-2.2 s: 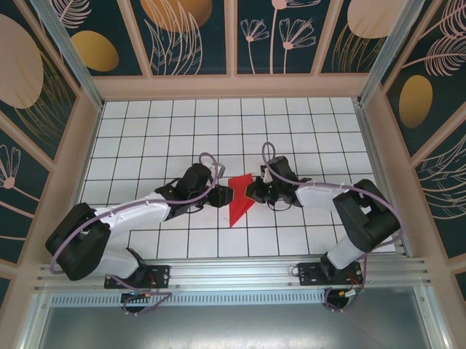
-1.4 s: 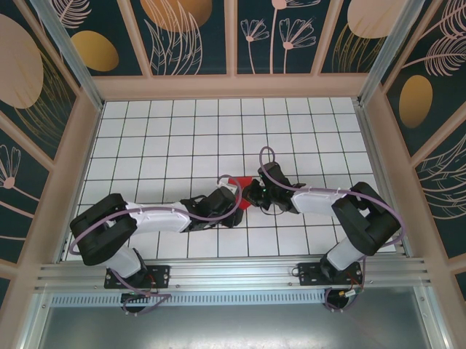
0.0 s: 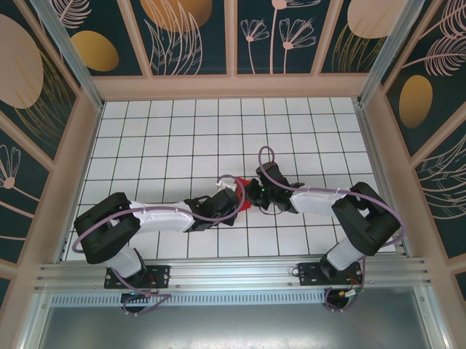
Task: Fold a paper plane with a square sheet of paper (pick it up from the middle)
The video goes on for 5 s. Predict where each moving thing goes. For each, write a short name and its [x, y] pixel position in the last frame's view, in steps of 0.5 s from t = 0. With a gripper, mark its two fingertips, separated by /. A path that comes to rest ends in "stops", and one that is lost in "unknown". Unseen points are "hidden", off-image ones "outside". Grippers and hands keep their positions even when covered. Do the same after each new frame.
red folded paper: [239, 198] [235, 197] [232, 197] [230, 198] stops
robot's left gripper: [227, 207]/[234, 209] [229, 209]/[233, 210] [228, 210]/[229, 210] [220, 209]/[221, 209] [218, 210]/[219, 210] [217, 211]/[219, 210] [214, 212]/[219, 211] [215, 213]/[216, 213] [216, 214]/[216, 214] [220, 214]/[220, 214] [219, 213]/[220, 213]
robot's right gripper: [242, 195]/[243, 196] [241, 195]/[243, 196] [240, 189]/[246, 192] [235, 193]/[239, 195] [223, 192]/[225, 193] stops

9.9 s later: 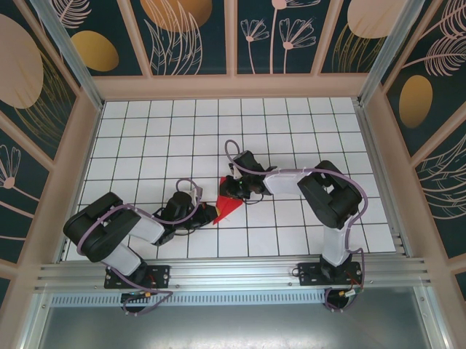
robot's left gripper: [218, 213]/[219, 213] [215, 212]/[218, 211] [217, 200]/[219, 199] [221, 206]/[223, 205] [218, 211]/[219, 210] [212, 214]/[213, 214] [221, 208]/[223, 207] [219, 212]/[221, 212] [216, 214]/[218, 214] [216, 221]/[219, 221] [221, 210]/[224, 210]

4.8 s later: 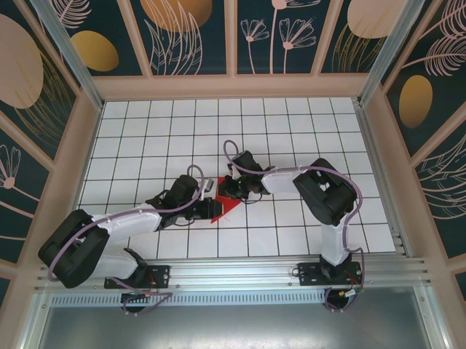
robot's right gripper: [219, 195]/[221, 195] [219, 194]/[221, 195] [219, 194]/[221, 195] [220, 185]/[222, 185] [217, 200]/[219, 200] [223, 189]/[225, 190] [226, 182]/[228, 184] [232, 172]/[235, 174] [237, 163]/[240, 165] [216, 203]/[217, 203] [217, 206]/[218, 207]

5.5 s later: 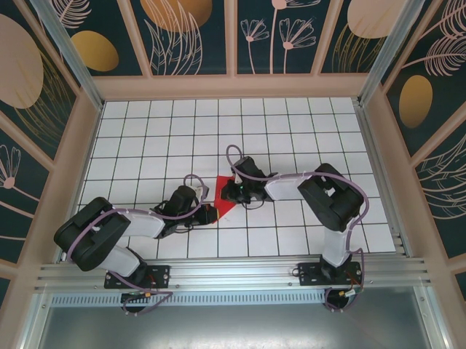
robot's left gripper: [217, 216]/[217, 216] [217, 216]/[217, 216] [217, 216]/[217, 216] [217, 215]/[218, 215] [217, 216]/[218, 216] [215, 218]/[215, 218] [208, 222]/[208, 222] [211, 220]/[212, 220] [213, 224]/[214, 224] [203, 219]/[204, 219] [213, 202]/[215, 201]
robot's right gripper: [222, 197]/[223, 197] [232, 179]/[233, 180] [235, 175]/[237, 176] [219, 182]/[222, 183] [219, 197]/[221, 197] [220, 197]/[222, 197] [220, 197]/[222, 197] [219, 195]/[220, 196] [218, 195]/[220, 195] [218, 194]/[220, 194] [224, 178]/[228, 179]

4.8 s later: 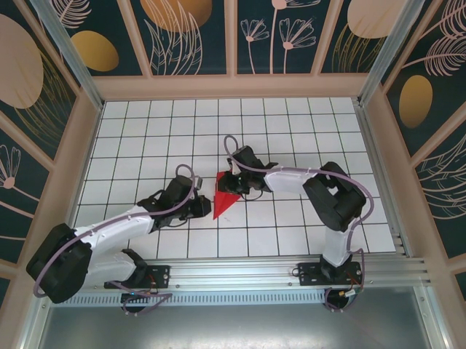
red folded paper: [226, 192] [226, 191] [226, 190] [226, 192] [226, 193] [227, 194] [226, 195] [226, 195] [225, 196] [225, 196] [246, 183]
robot's left gripper: [208, 207]/[210, 206] [219, 198]/[220, 198] [220, 196]/[220, 196] [218, 201]/[219, 201] [221, 202]/[221, 202] [223, 204]/[223, 204] [221, 202]/[221, 202] [217, 198]/[218, 198] [217, 203]/[218, 203] [219, 203]/[219, 203] [211, 183]/[213, 183]
robot's right gripper: [219, 189]/[222, 189] [239, 185]/[246, 187] [237, 189]/[245, 193] [235, 193]/[244, 196] [233, 191]/[241, 194] [229, 188]/[236, 192] [231, 192]/[235, 194] [228, 191]/[235, 194] [225, 193]/[230, 195] [225, 194]/[226, 194] [245, 176]/[246, 176]

